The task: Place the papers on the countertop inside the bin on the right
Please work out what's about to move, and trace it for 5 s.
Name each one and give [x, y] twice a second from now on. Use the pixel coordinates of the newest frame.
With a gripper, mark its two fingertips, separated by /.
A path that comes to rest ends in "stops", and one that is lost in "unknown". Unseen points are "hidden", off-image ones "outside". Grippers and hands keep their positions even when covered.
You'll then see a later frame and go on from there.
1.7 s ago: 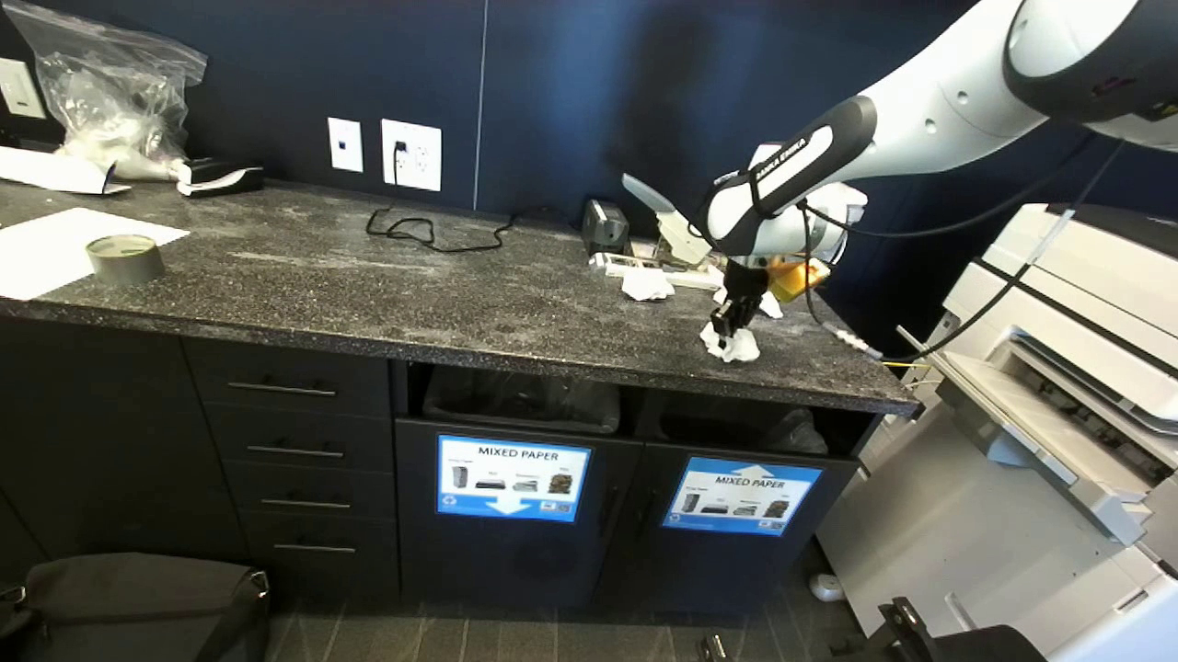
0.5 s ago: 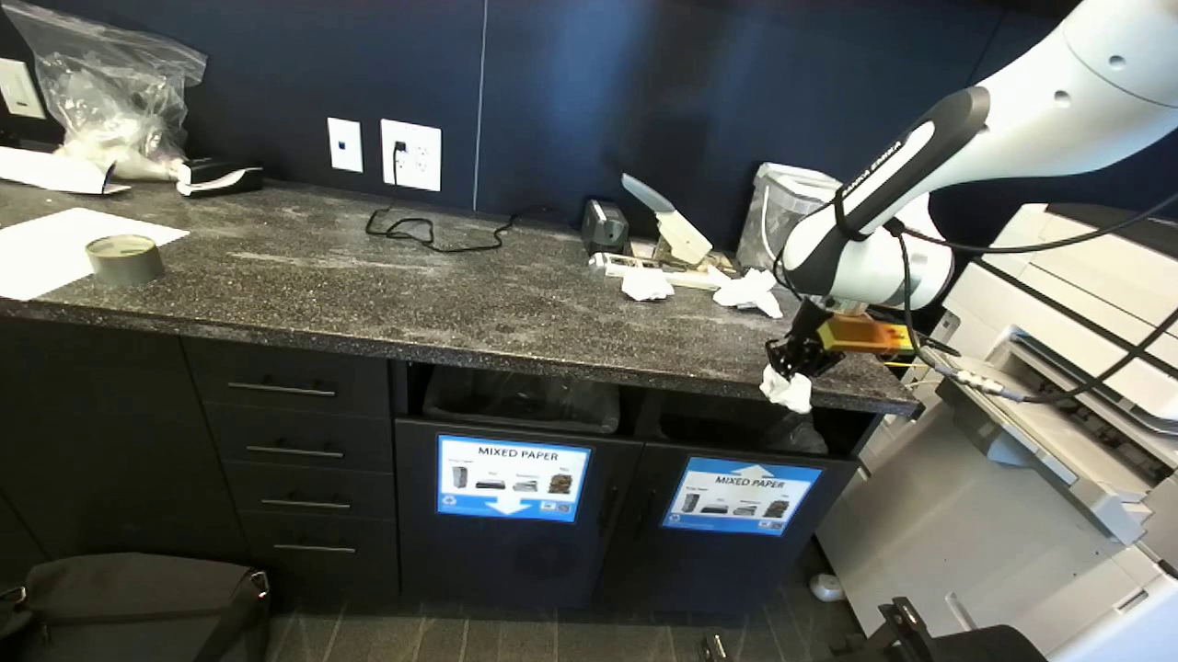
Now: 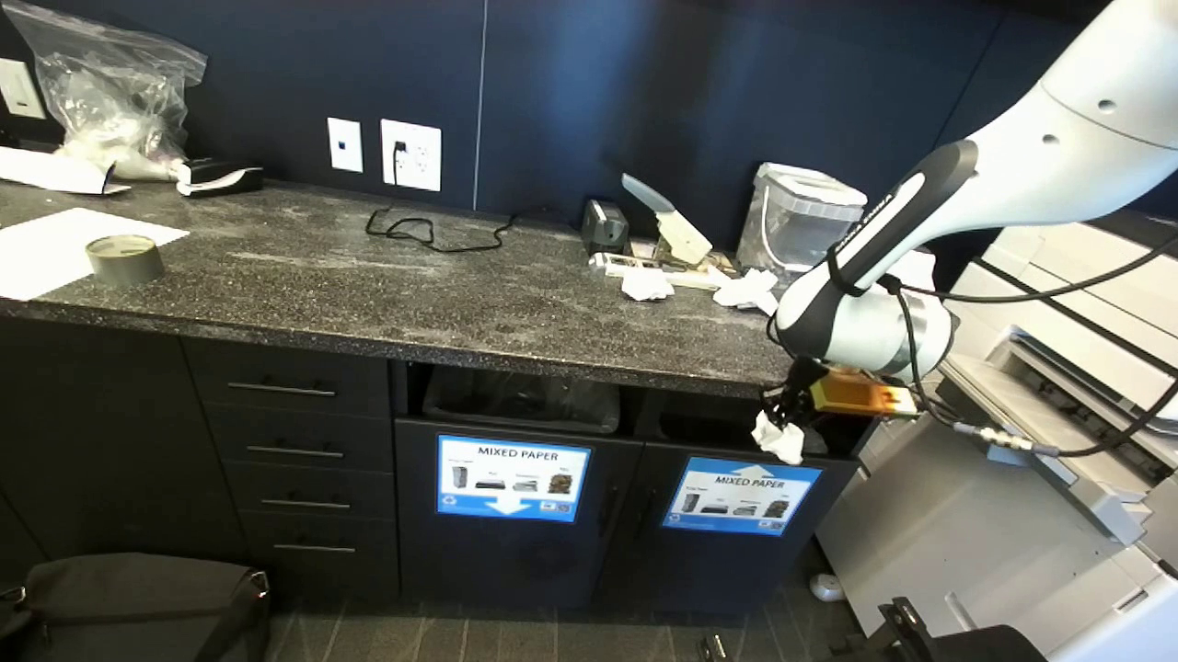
crumpled white paper: [779, 438] [769, 447] [761, 450] [757, 437] [747, 433] [738, 429] [731, 426] [724, 423] hidden hidden hidden
gripper: [779, 438]/[772, 437] [761, 451]/[754, 451] [761, 447]/[755, 447] [759, 431]/[753, 430] [748, 430]/[743, 428] [737, 421]/[731, 420] [730, 418]/[725, 416] [733, 422]/[720, 418] [747, 426]/[714, 416] stops

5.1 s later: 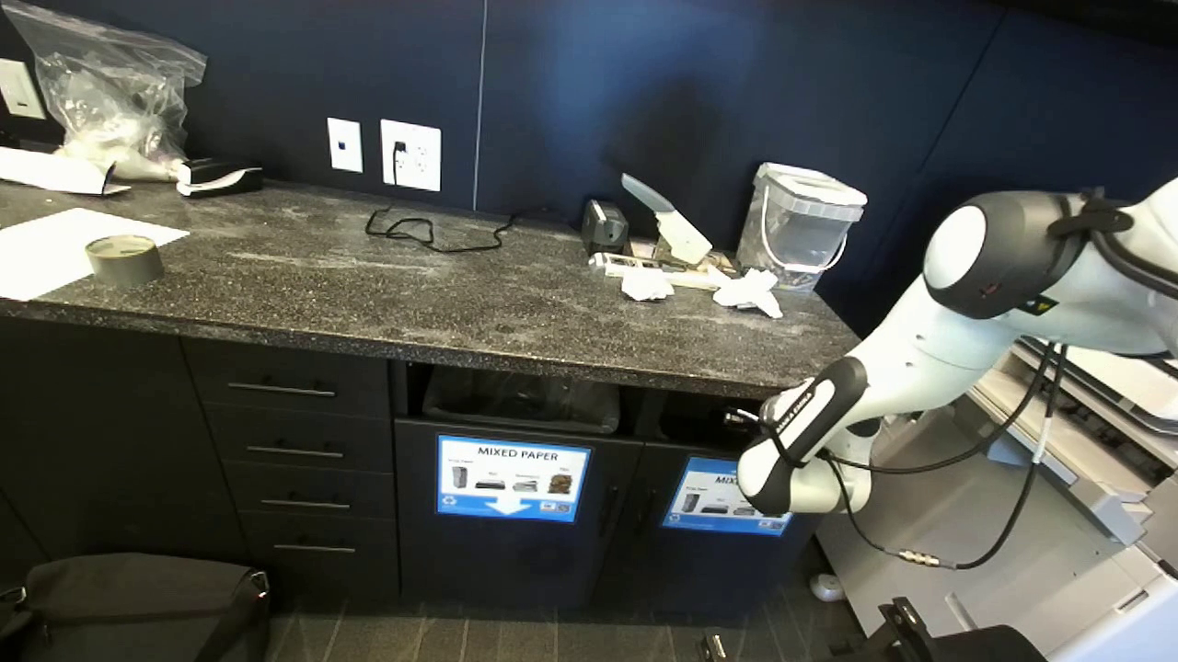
gripper: [750, 431]/[712, 422] [763, 460]/[722, 456] [791, 430]/[748, 430] [770, 355]/[731, 356] [725, 306]/[687, 308] [705, 299]/[668, 301] [698, 295]/[661, 292] [692, 286]/[656, 280] [678, 284]/[642, 276] [670, 288]/[635, 280] [671, 290]/[635, 283]

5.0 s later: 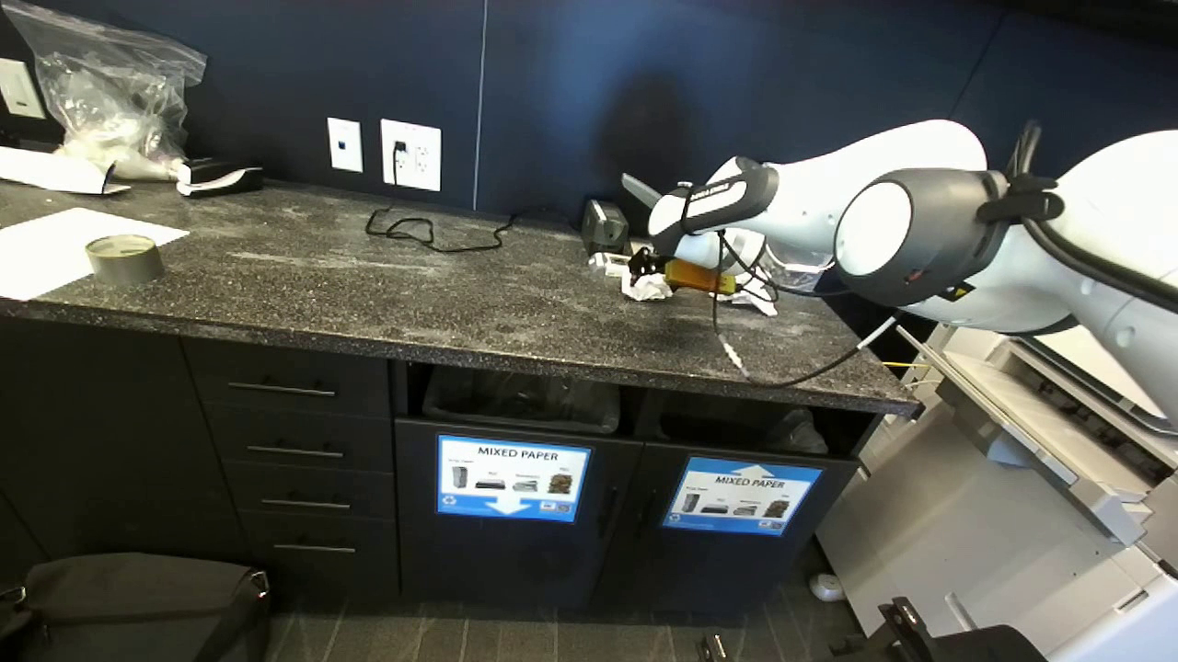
crumpled white paper: [646, 283] [643, 281] [644, 282] [655, 287] [680, 297] [706, 311] [729, 331] [752, 356] [761, 386] [747, 422] [730, 439]
gripper: [671, 290]/[635, 283] [659, 290]/[642, 287] [655, 288]/[648, 287] [666, 293]/[660, 294] [694, 300]/[689, 303] [721, 314]/[717, 317] [742, 333]/[737, 335] [770, 361]/[764, 362] [779, 395]/[772, 395] [755, 432]/[748, 432] [739, 451]/[733, 451]

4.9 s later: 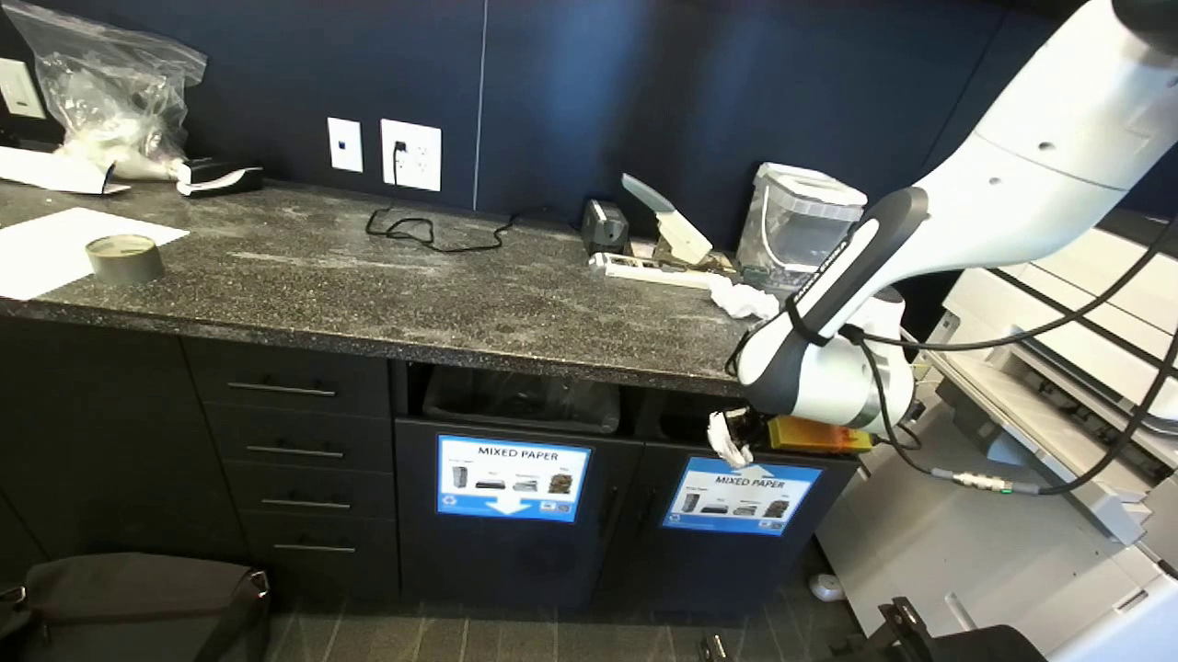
crumpled white paper: [731, 440] [730, 436] [725, 430] [717, 421] [715, 417] [713, 416] hidden hidden hidden hidden hidden
gripper: [740, 448]/[733, 448] [740, 456]/[734, 455] [730, 442]/[724, 440] [723, 435]/[717, 433] [720, 427]/[714, 425] [716, 430]/[711, 428] [724, 430]/[706, 421] [738, 432]/[700, 417] [739, 424]/[697, 418] [733, 435]/[691, 435] [762, 435]/[719, 442]

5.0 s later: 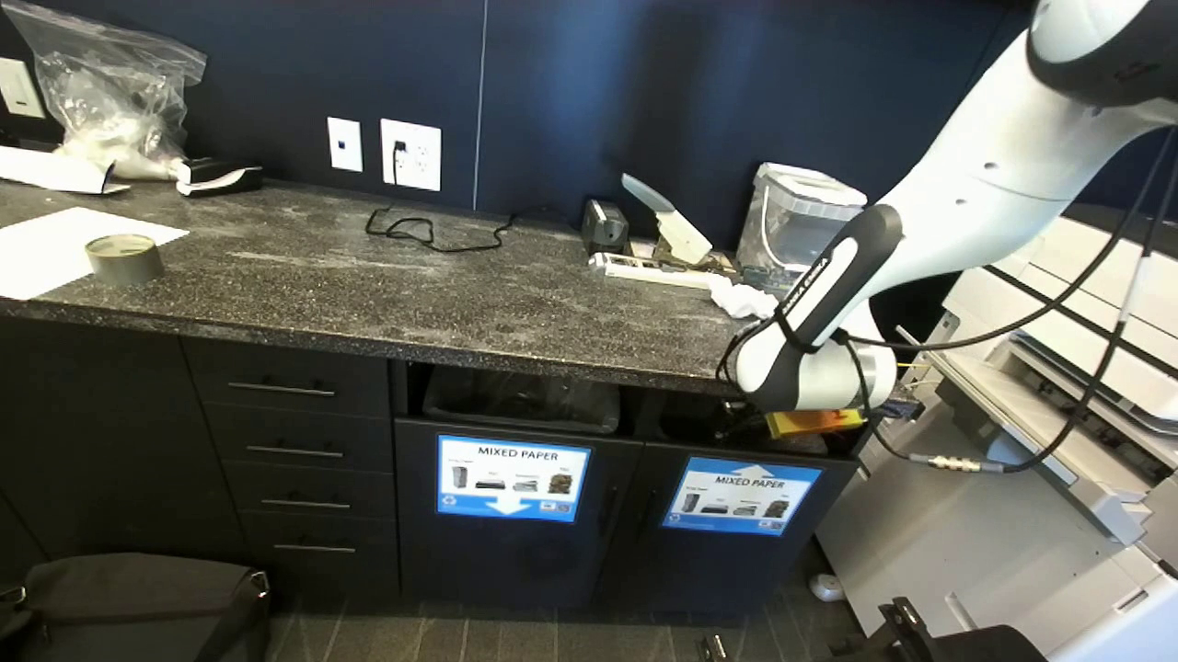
gripper: [762, 435]/[719, 442] [790, 359]/[747, 368] [798, 296]/[755, 303] [793, 290]/[752, 294] [792, 289]/[752, 289] [781, 292]/[744, 290] [769, 301]/[734, 300] [763, 303]/[729, 303] [758, 305]/[727, 306] [746, 310]/[733, 311] [749, 315]/[745, 316]

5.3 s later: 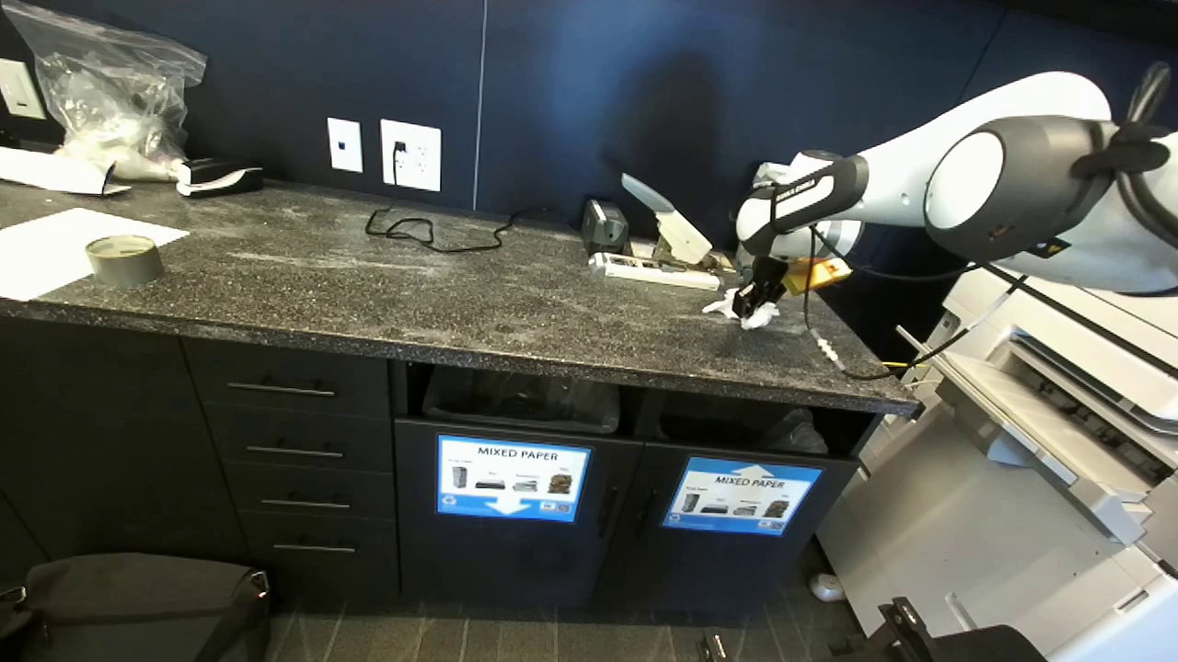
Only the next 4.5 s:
crumpled white paper: [744, 309] [751, 326] [766, 352] [778, 380] [776, 420] [758, 444] [747, 444] [740, 438] [733, 431] [725, 425]
gripper: [753, 320]/[750, 322] [761, 338]/[757, 339] [777, 364]/[773, 365] [787, 392]/[782, 393] [784, 435]/[779, 435] [753, 458]/[748, 458] [749, 455]/[744, 454] [739, 435]/[734, 434] [728, 427]/[724, 425] [722, 423]/[717, 421]

